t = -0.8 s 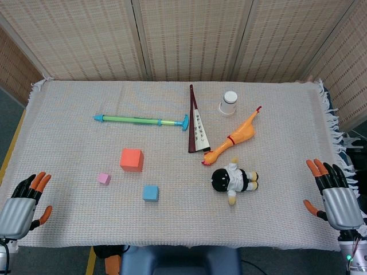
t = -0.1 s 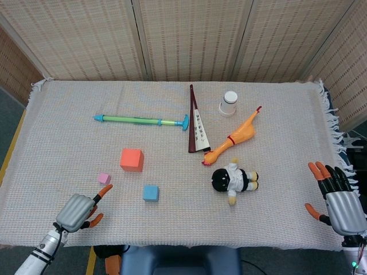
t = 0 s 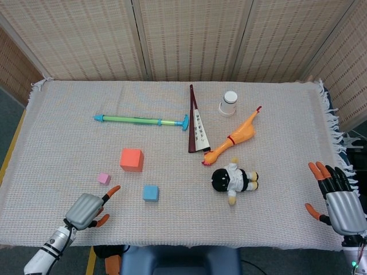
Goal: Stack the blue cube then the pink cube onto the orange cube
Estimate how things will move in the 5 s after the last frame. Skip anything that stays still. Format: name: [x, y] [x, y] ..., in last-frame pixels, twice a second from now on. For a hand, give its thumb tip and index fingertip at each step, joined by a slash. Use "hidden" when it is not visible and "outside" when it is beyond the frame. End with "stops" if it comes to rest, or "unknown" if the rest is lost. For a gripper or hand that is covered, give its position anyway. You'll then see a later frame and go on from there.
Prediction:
blue cube: [151, 193] [151, 193] [151, 193] [151, 192] [135, 177] [122, 162] [126, 154] [129, 155] stops
left hand: [108, 215]/[119, 187] [135, 209]/[145, 182] [149, 206]/[157, 182] [148, 201]/[153, 183] [132, 186]/[136, 168] [119, 171]/[123, 153] [123, 162]/[127, 144] [126, 163]/[130, 147] [127, 164]/[132, 147] [128, 164]/[134, 144] [127, 168]/[134, 145]

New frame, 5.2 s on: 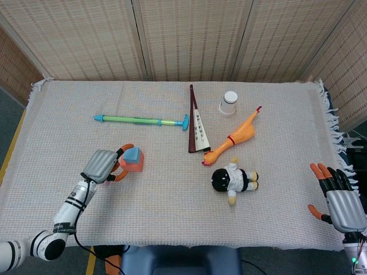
pink cube: [104, 179] [104, 179] [104, 179] [104, 178] [102, 177] [102, 174] [114, 163] [128, 152] [131, 151] stops
left hand: [127, 171]/[133, 146] [110, 194]/[116, 172] [105, 192]/[110, 172] [105, 186]/[108, 171] [103, 183]/[106, 171] [103, 180]/[105, 168] [116, 170]/[118, 157] [130, 159]/[131, 146] [132, 157]/[134, 144] [134, 158]/[135, 146] [133, 158]/[137, 141]
right hand: [309, 205]/[311, 164] [307, 207]/[309, 166] [307, 208]/[308, 167] [308, 208]/[309, 167] [307, 210]/[308, 168] [305, 211]/[305, 170] [304, 212]/[304, 170] [307, 210]/[307, 168] stops

